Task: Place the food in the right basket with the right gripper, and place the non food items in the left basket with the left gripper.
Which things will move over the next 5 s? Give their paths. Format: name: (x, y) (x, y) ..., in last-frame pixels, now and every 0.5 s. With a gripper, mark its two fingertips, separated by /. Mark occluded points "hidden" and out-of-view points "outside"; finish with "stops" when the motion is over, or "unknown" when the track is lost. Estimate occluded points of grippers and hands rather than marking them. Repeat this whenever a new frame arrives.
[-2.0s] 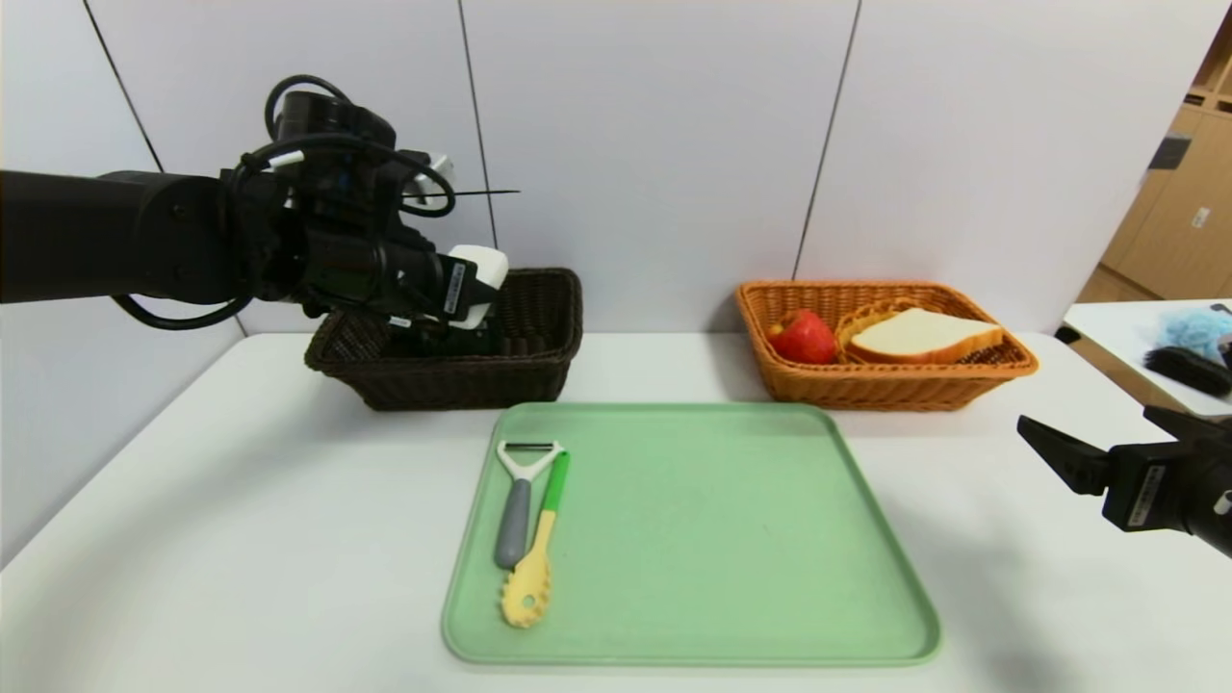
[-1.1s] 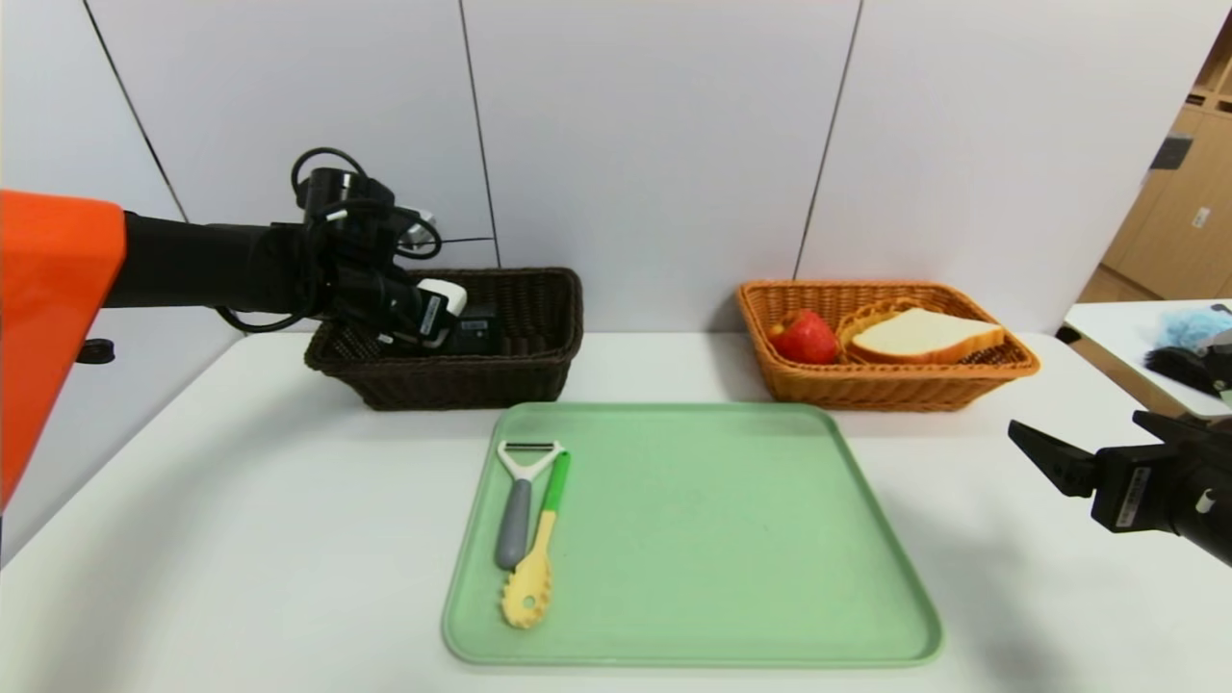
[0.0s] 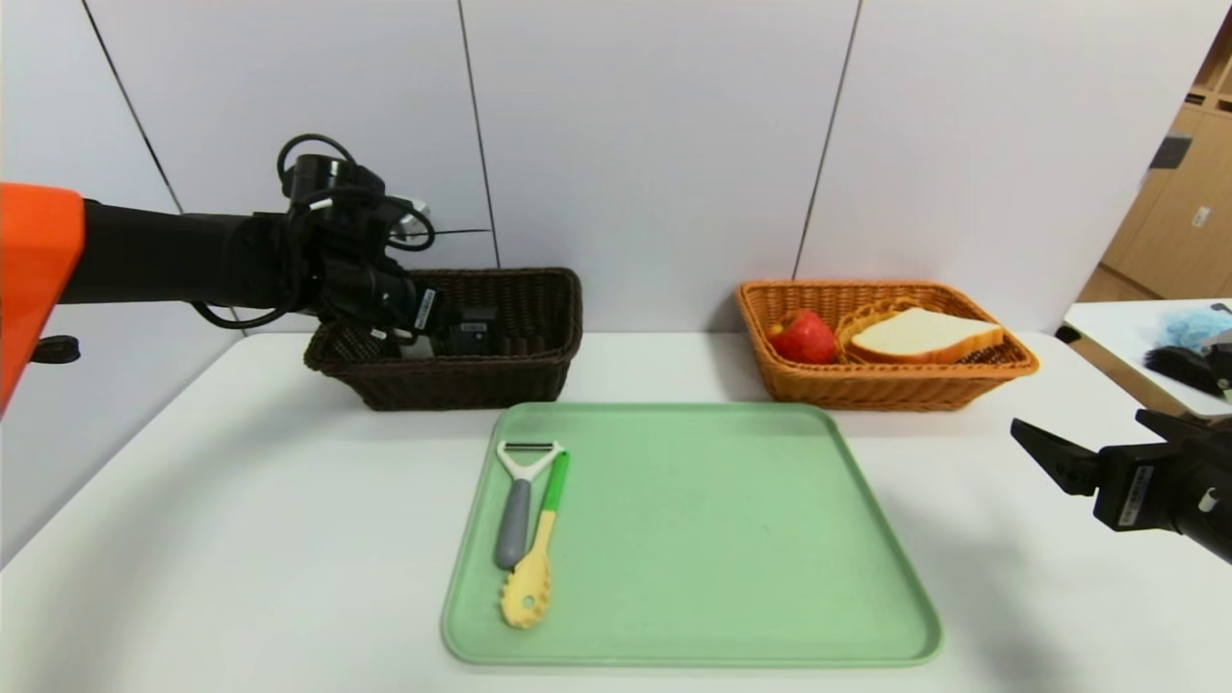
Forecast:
robot's left gripper: (398, 302)/(456, 317) (416, 286)/(489, 291) (474, 390)/(568, 394) (500, 450)/(599, 453) (489, 481)/(585, 512) (520, 488)/(616, 519) (538, 505)/(632, 535) (541, 513)/(633, 543) (543, 511)/(634, 540) (555, 519)/(614, 539) (579, 527)/(585, 529)
robot's right gripper: (1024, 431)/(1139, 422) (1028, 413)/(1145, 405) (1033, 396)/(1150, 389) (1028, 405)/(1145, 397) (1025, 418)/(1140, 410) (1025, 425)/(1140, 417) stops

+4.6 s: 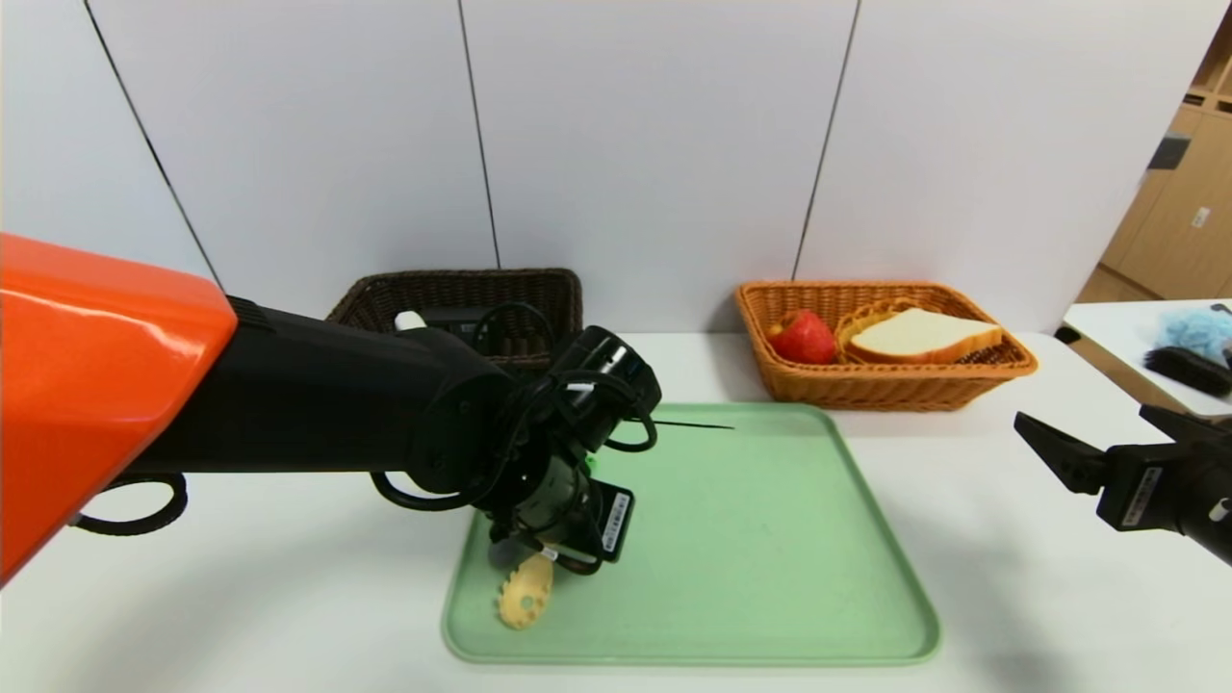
yellow pasta spoon with green handle: (549, 549) (560, 554) (567, 486) (510, 315) (474, 266) (461, 291) (455, 311) (457, 327) stops
robot's left gripper: (558, 521)/(608, 537) (578, 526)/(584, 528) (591, 466)/(597, 468) (526, 266)/(533, 267) (468, 238)/(473, 239) (457, 275)/(462, 276) (445, 280)/(474, 285) (432, 239)/(491, 247) (461, 290)/(541, 305) (452, 440)/(535, 485) (479, 479)/(565, 525)
robot's right gripper: (1028, 426)/(1143, 419) (1028, 426)/(1145, 419) (1028, 425)/(1144, 418) (1025, 430)/(1140, 424) (1020, 431)/(1134, 424) (1021, 428)/(1135, 421) (1021, 427)/(1136, 421) (1021, 427)/(1136, 421) (1022, 430)/(1136, 424) (1020, 449)/(1134, 440) (1022, 452)/(1136, 443)

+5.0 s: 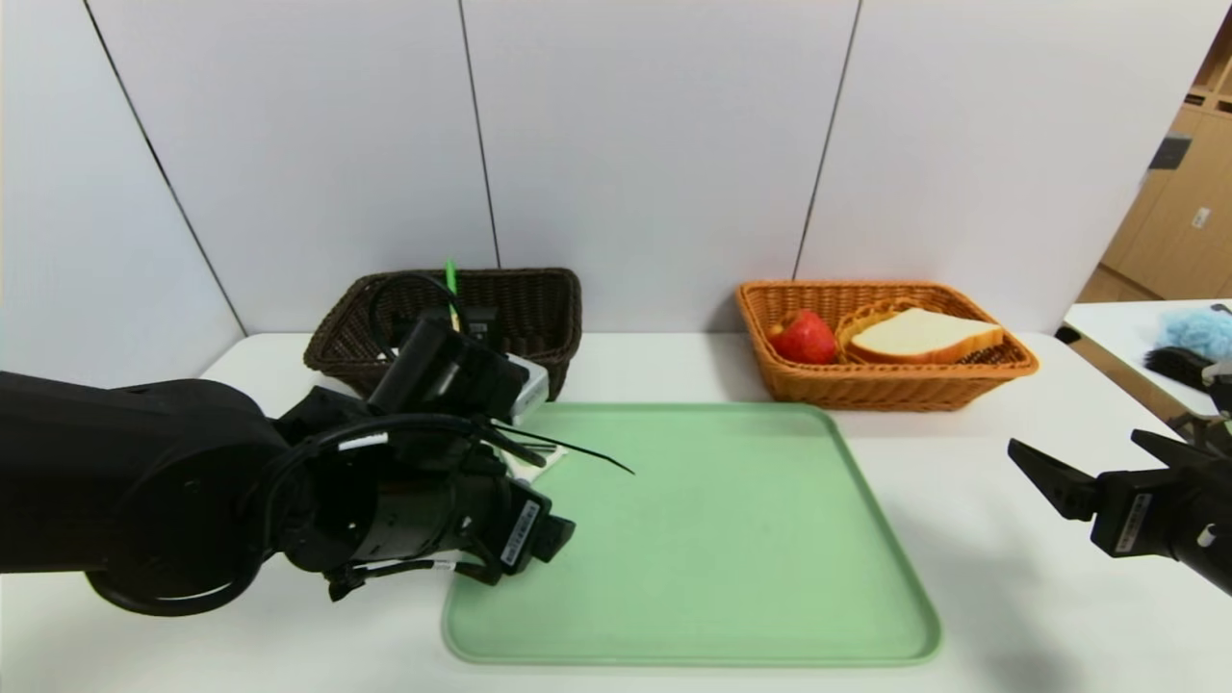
white peeler with grey handle: (520, 500) (520, 500) (520, 500) (521, 501) (532, 499) (535, 443) (499, 365) (462, 286) (470, 307) (480, 334) (491, 362)
robot's left gripper: (479, 479)/(565, 525) (486, 489)/(569, 530) (485, 496)/(568, 534) (500, 506)/(546, 528) (516, 515)/(528, 521) (532, 441)/(544, 446) (480, 267)/(493, 270) (459, 278)/(470, 280) (461, 306)/(472, 309) (447, 302)/(488, 310) (411, 224)/(481, 232)

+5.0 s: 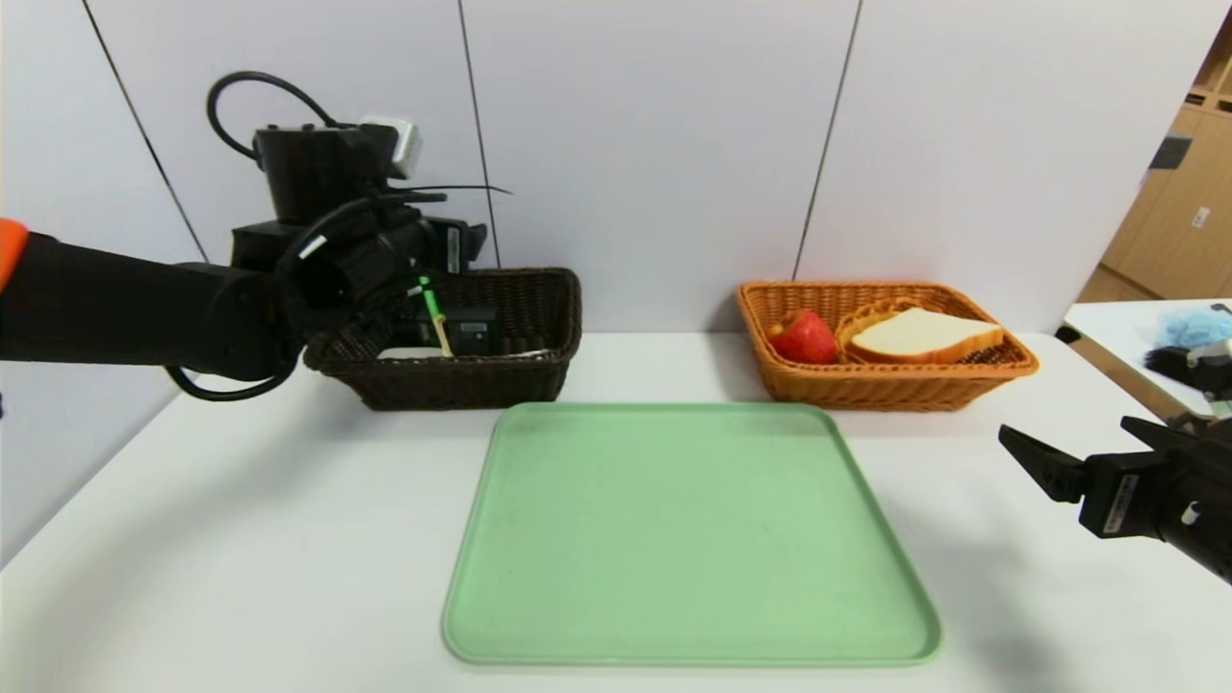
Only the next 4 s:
robot's left gripper: (411, 224)/(481, 232) (293, 230)/(394, 240) (53, 318)/(203, 329) outside/(102, 500) outside/(96, 600) outside outside outside outside
robot's right gripper: (1014, 437)/(1127, 429) (1058, 406)/(1181, 397) (1163, 475)/outside outside outside outside outside stops

